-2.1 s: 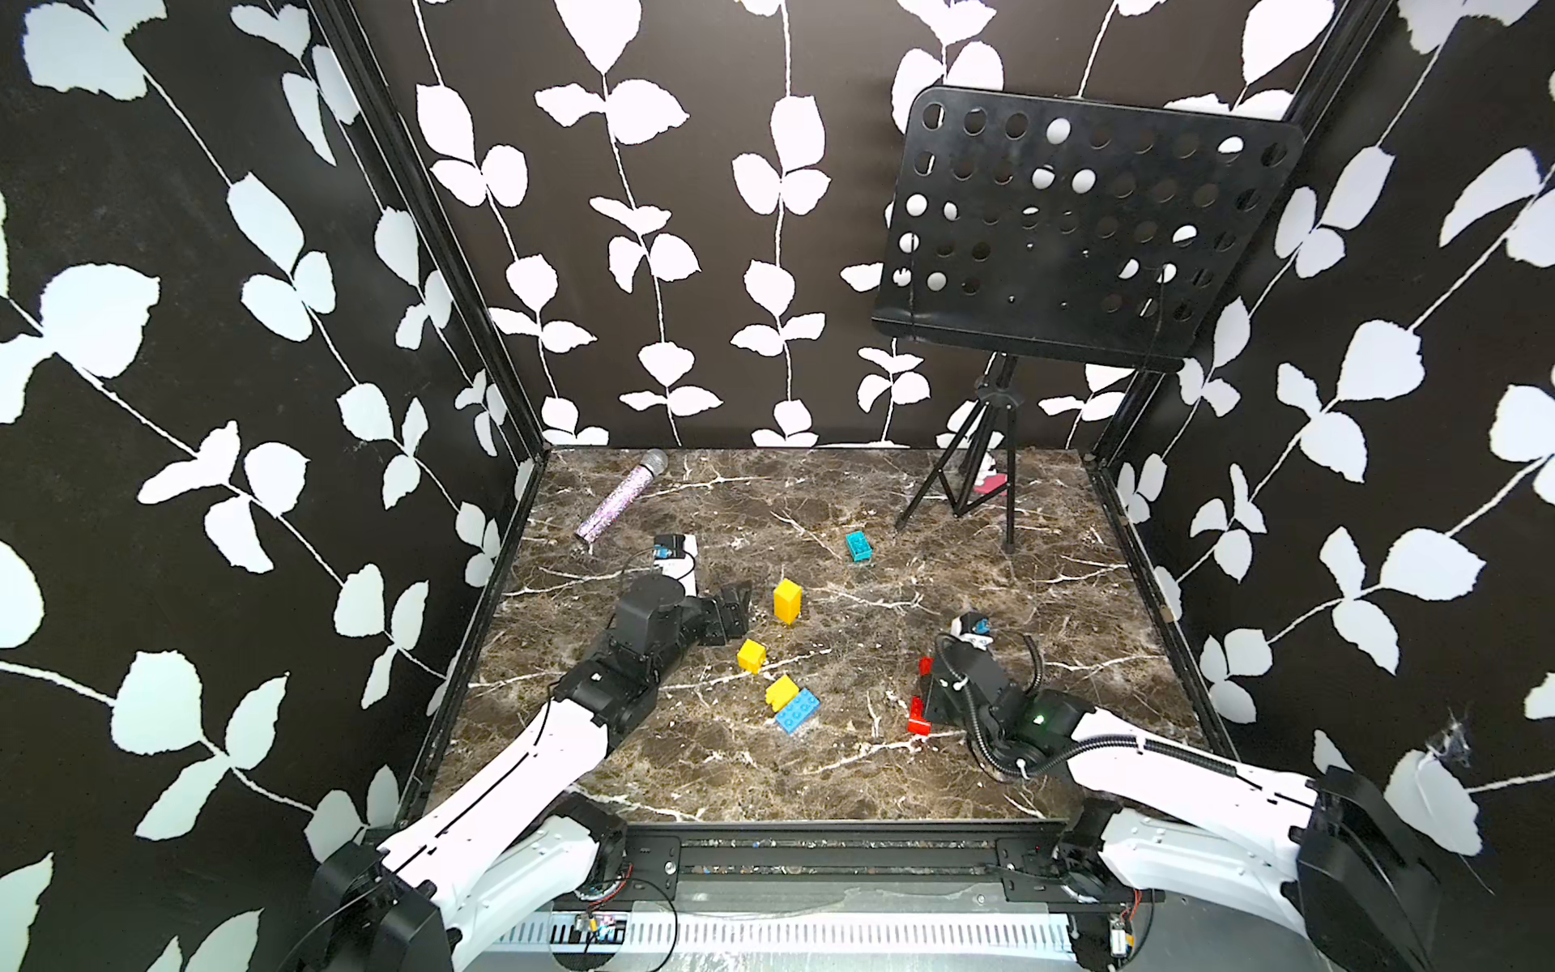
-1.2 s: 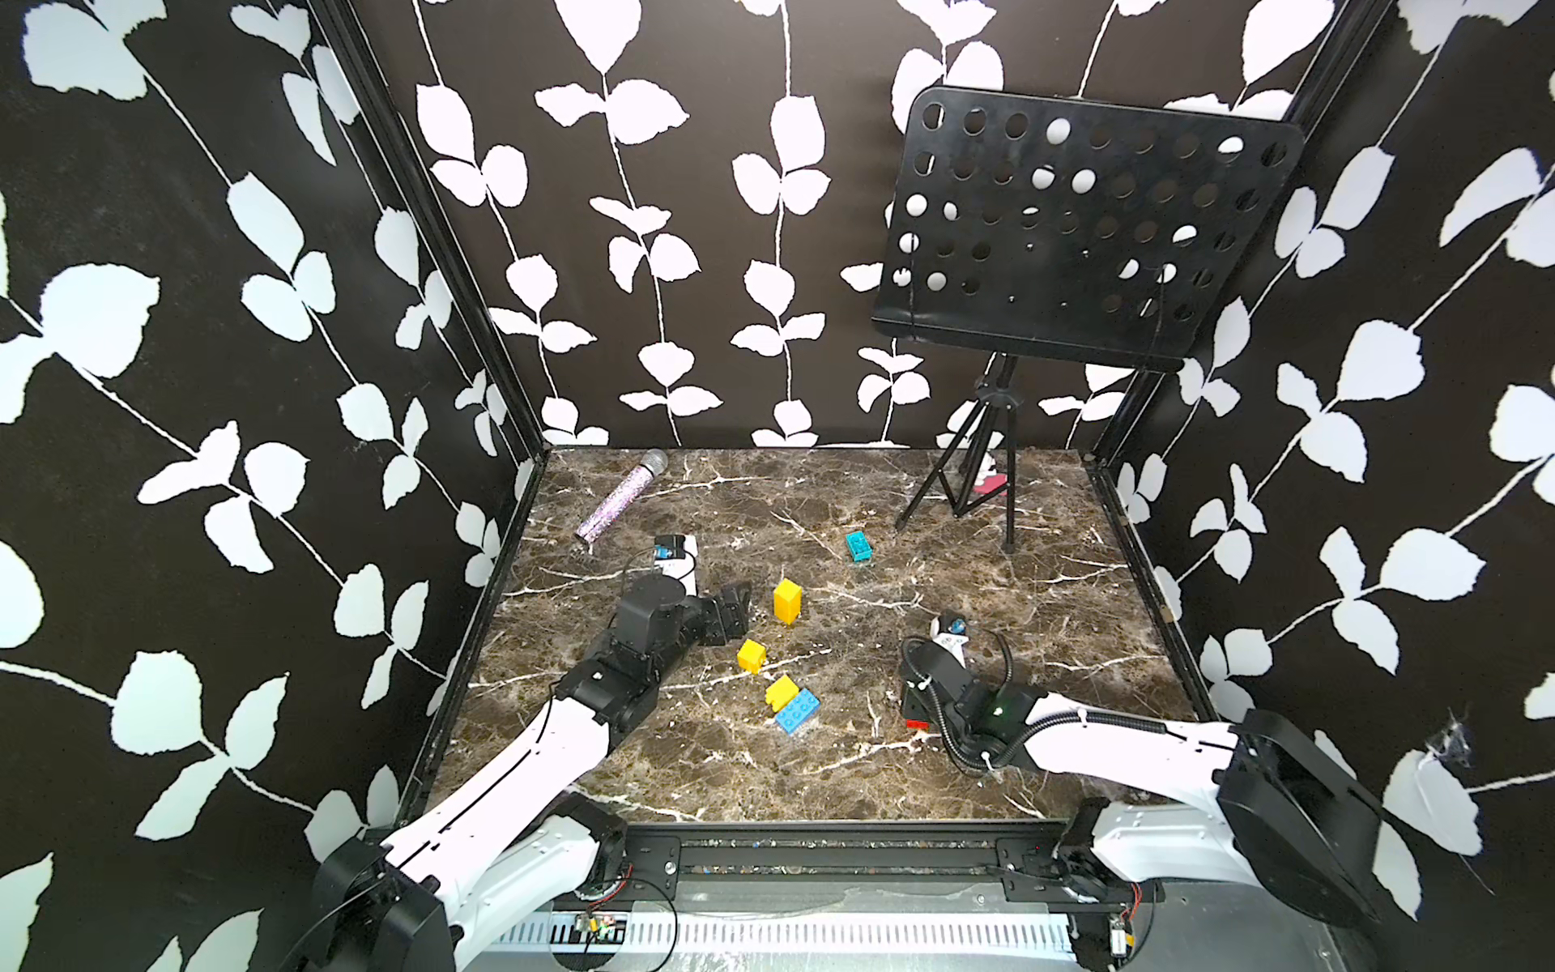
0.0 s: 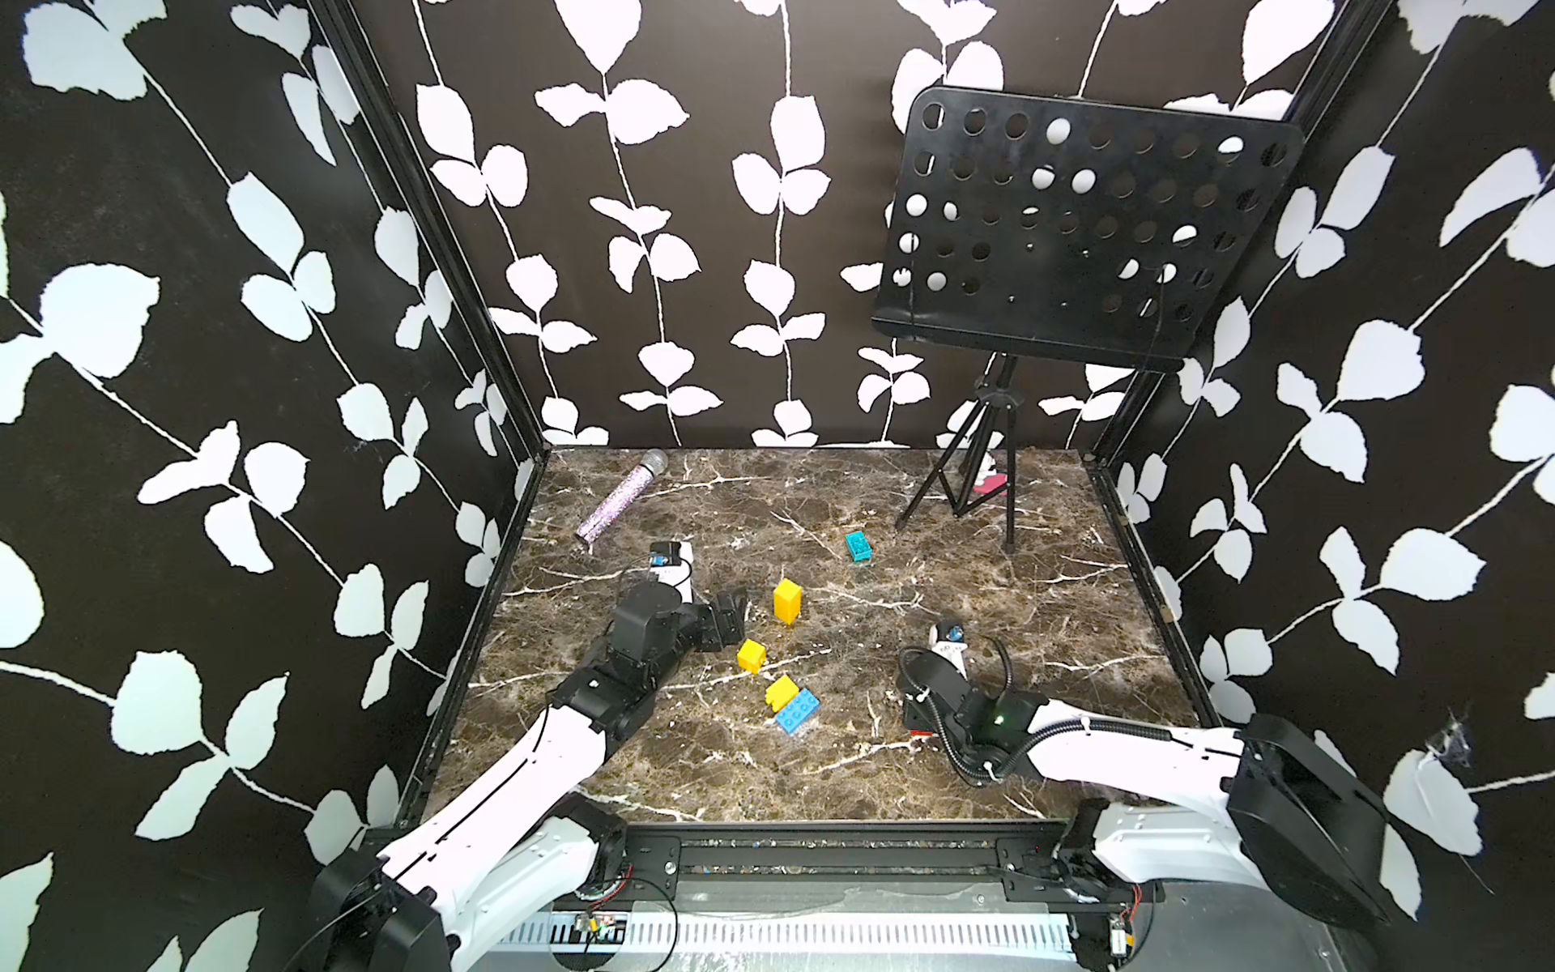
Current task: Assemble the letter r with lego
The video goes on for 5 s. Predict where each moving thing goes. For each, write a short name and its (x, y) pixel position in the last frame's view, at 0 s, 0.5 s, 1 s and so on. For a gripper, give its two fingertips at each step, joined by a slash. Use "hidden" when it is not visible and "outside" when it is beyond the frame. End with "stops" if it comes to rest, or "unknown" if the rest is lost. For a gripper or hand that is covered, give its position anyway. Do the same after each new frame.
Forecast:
red lego assembly: (918, 705) (918, 712) (916, 668) (890, 630) (887, 639) (873, 611) (851, 603) (828, 600) (809, 598) stops
robot's left gripper: (692, 594)/(742, 591) (688, 599)/(738, 597) (687, 600)/(738, 597) (687, 606)/(738, 603) (687, 609)/(737, 606) (689, 603)/(741, 601) (740, 583)/(784, 581) (751, 591)/(788, 586) stops
robot's right gripper: (909, 696)/(924, 699) (905, 703)/(921, 705) (902, 663)/(918, 663) (879, 616)/(893, 615) (878, 636)/(892, 635) (871, 620)/(885, 616) (815, 599)/(825, 590) (800, 599)/(809, 589) stops

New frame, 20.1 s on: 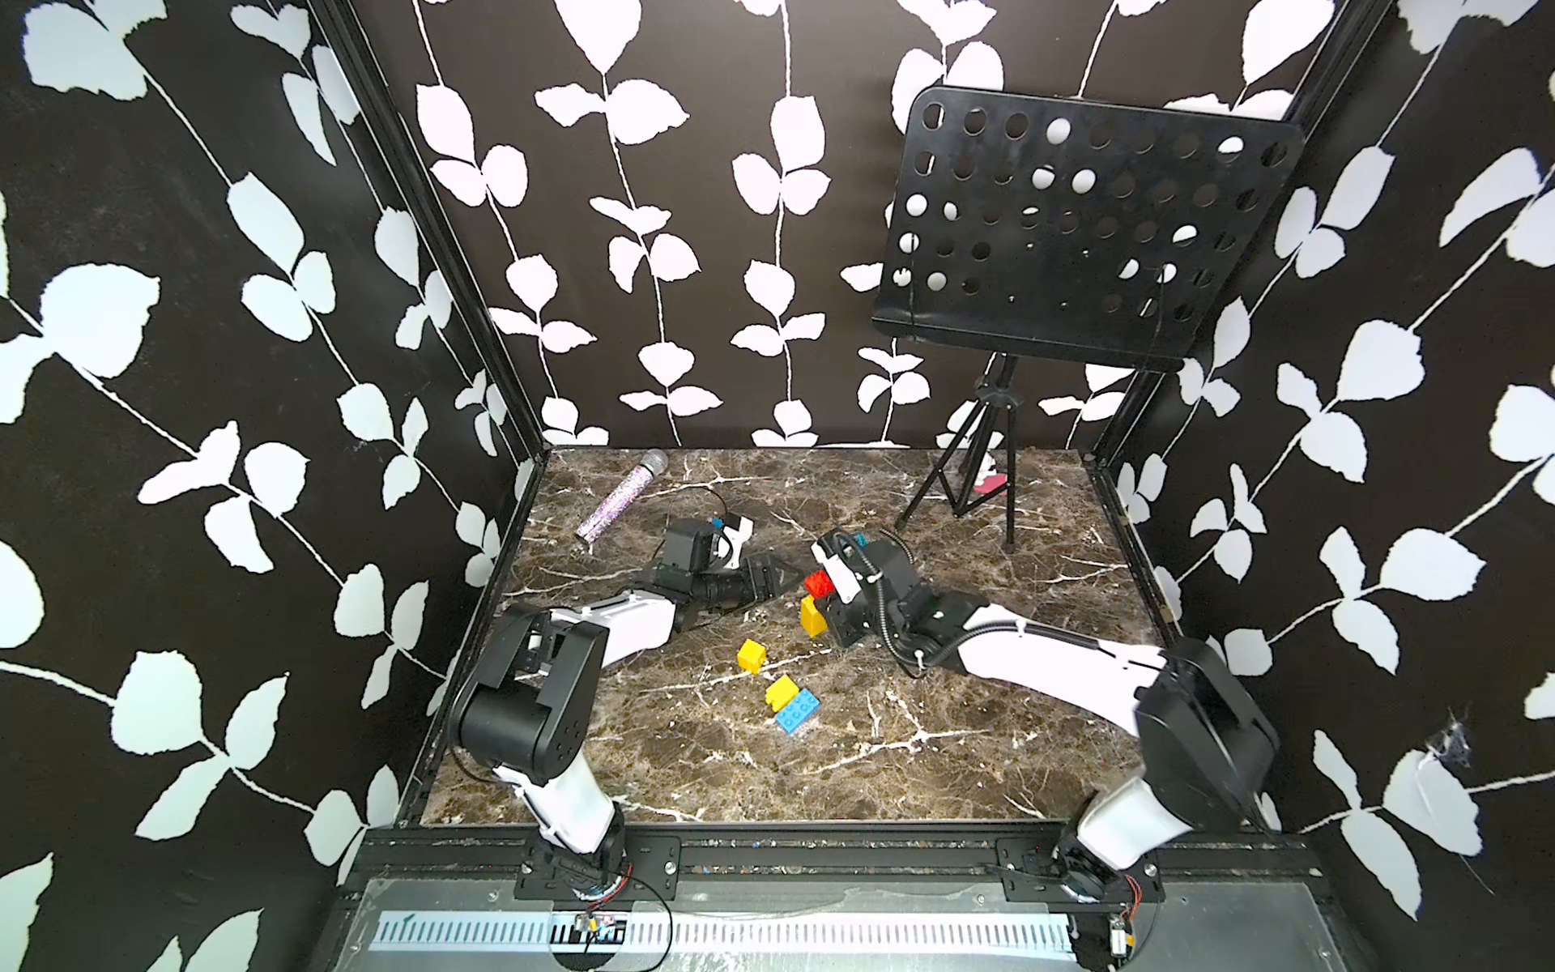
red lego assembly: (836, 607) (901, 615) (901, 638) (903, 637) (904, 637) (904, 636) (905, 635) (895, 634) (862, 632) (843, 618) (833, 620)
robot's right gripper: (813, 604)/(826, 596) (881, 611)/(896, 608) (883, 640)/(908, 635) (876, 614)/(902, 608) (873, 621)/(894, 615) (877, 622)/(894, 617) (880, 623)/(895, 618) (879, 601)/(894, 596) (840, 618)/(854, 612) (822, 602)/(837, 597) (811, 609)/(826, 602)

